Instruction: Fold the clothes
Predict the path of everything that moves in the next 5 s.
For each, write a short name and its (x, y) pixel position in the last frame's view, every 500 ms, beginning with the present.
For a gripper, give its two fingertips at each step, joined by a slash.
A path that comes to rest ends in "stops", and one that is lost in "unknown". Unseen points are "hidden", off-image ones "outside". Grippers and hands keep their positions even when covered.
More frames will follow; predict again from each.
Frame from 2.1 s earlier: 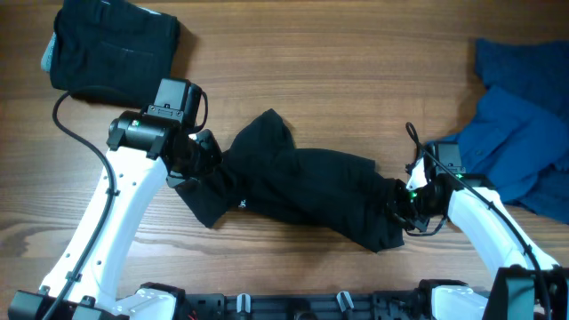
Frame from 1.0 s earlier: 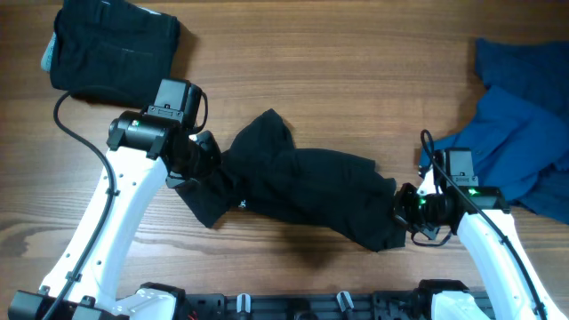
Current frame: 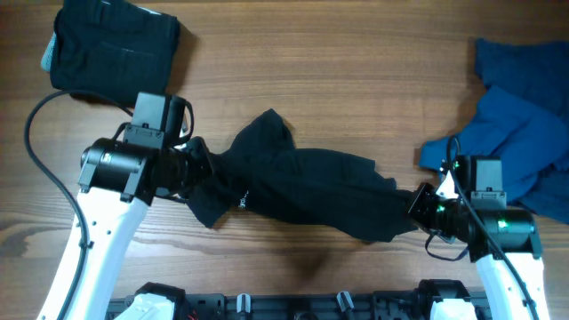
black polo shirt: (291, 179) (295, 171) (300, 164) (302, 113) (304, 63) (307, 12) (290, 75) (281, 114) (303, 61) (336, 27) (304, 53)
robot's left gripper: (201, 167)/(202, 167) (190, 132)/(190, 132) (109, 117)/(109, 117) (86, 125)/(87, 124) outside outside (142, 57)/(142, 57) (182, 55)/(182, 55) outside outside outside
robot's right gripper: (406, 206)/(406, 206) (434, 168)/(434, 168) (484, 124)/(485, 124) (487, 123)/(488, 123) outside outside (407, 55)/(408, 55) (435, 51)/(436, 52) outside outside outside

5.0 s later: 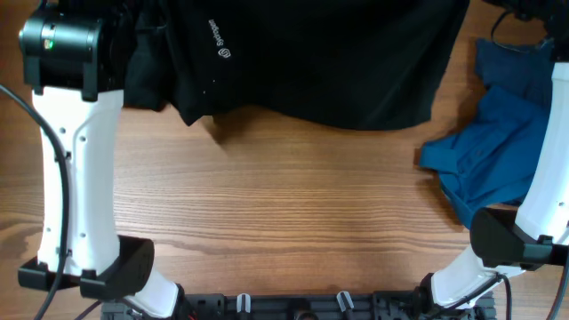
black polo shirt: (304, 53) (307, 38) (289, 7) (307, 44) (290, 87) (286, 100) (286, 129) (292, 139) (298, 149) (300, 155) (300, 156)
robot's left gripper: outside outside outside outside (184, 74)/(184, 74) (209, 111)/(210, 111) (210, 189)/(210, 189) (240, 230)/(240, 230) (234, 236)/(234, 235) (210, 243)/(229, 239) (199, 227)/(248, 217)
robot's right gripper: outside outside outside outside (386, 71)/(387, 71) (397, 111)/(399, 111) (384, 181)/(386, 182) (399, 198)/(399, 199) (415, 213)/(424, 218) (393, 195)/(438, 216) (381, 168)/(424, 186)

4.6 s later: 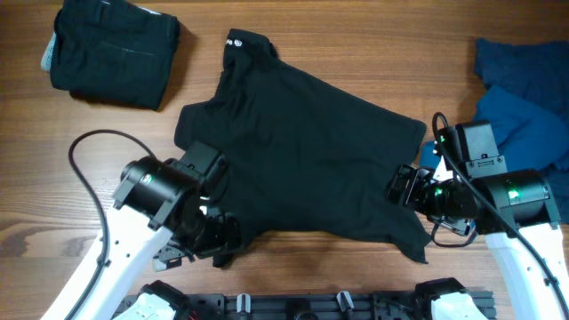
robot's left gripper: (186, 258)/(235, 247) (215, 192)/(260, 184) (238, 167)/(238, 167) (244, 176)/(244, 176) (243, 180)/(243, 180) (243, 188)/(243, 188) (243, 188)/(243, 188) (243, 188)/(243, 188) (243, 188)/(243, 188) (234, 190)/(234, 190) (201, 190)/(201, 190)
robot's right gripper: (388, 191)/(434, 211) (377, 154)/(414, 167) (367, 156)/(376, 159) (366, 154)/(374, 157) (377, 145)/(382, 147) (380, 151)/(380, 151) (382, 153)/(382, 153) (397, 139)/(398, 139) (394, 136)/(394, 136) (397, 125)/(397, 125) (405, 118)/(405, 119)

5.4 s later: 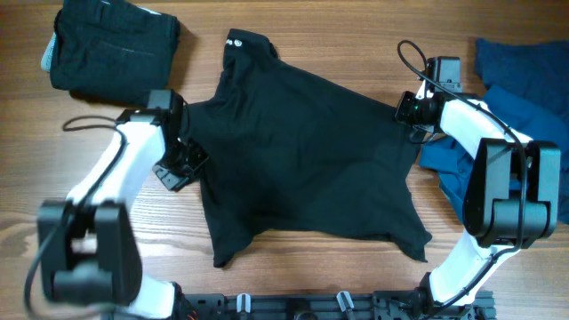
robot's left gripper: (199, 179)/(199, 178) (235, 173)/(235, 173) (236, 182)/(236, 181) (230, 180)/(230, 180) (216, 185)/(216, 185) (213, 193)/(213, 192) (215, 195)/(215, 195) (223, 202)/(223, 202) stops
robot's right gripper: (406, 116)/(406, 116) (406, 116)/(406, 116) (406, 116)/(406, 116) (405, 116)/(406, 116) (405, 112)/(405, 112) (405, 105)/(406, 105) (420, 82)/(420, 83) (409, 126)/(409, 126) (395, 155)/(395, 155) (394, 156)/(396, 158) (399, 123)/(399, 123)

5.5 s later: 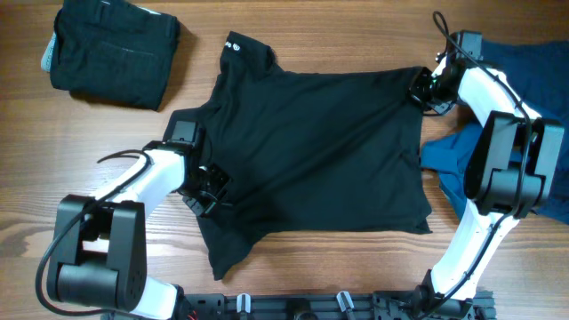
black polo shirt: (298, 150) (306, 150) (313, 149) (313, 149) (313, 149) (295, 148) (266, 147) (260, 147) stops
robot's left gripper: (230, 206)/(230, 206) (253, 208)/(253, 208) (234, 162)/(239, 160) (227, 120)/(235, 118) (213, 126)/(221, 124) (183, 124)/(188, 121) (145, 132)/(154, 125) (160, 116)/(179, 107) (159, 178)/(204, 155) (166, 252)/(211, 224) (184, 276)/(223, 247)
robot's right gripper: (410, 100)/(411, 100) (424, 101)/(447, 115) (428, 71)/(455, 89) (369, 91)/(398, 100) (374, 99)/(406, 104) (381, 115)/(414, 119) (382, 119)/(415, 124) (398, 118)/(436, 126) (395, 126)/(432, 135) (385, 171)/(421, 180) (370, 181)/(403, 191)

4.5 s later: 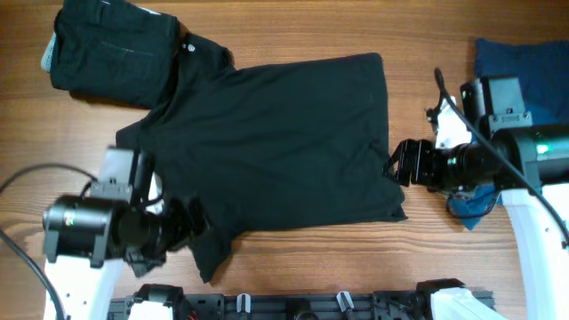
robot's left gripper: (166, 252)/(211, 224) (184, 276)/(223, 247) (198, 266)/(232, 241) (197, 264)/(228, 237) (195, 263)/(222, 232) (191, 272)/(213, 235) (197, 283)/(223, 248) (199, 278)/(223, 244) (204, 279)/(227, 245) (208, 273)/(224, 249) (208, 274)/(225, 249)
robot's right gripper: (385, 171)/(421, 180) (370, 181)/(403, 191) (359, 193)/(388, 209) (358, 196)/(387, 217) (361, 191)/(389, 213) (363, 185)/(389, 210) (365, 188)/(391, 212) (375, 205)/(401, 229) (377, 213)/(398, 235) (383, 218)/(391, 228) (376, 205)/(396, 226)

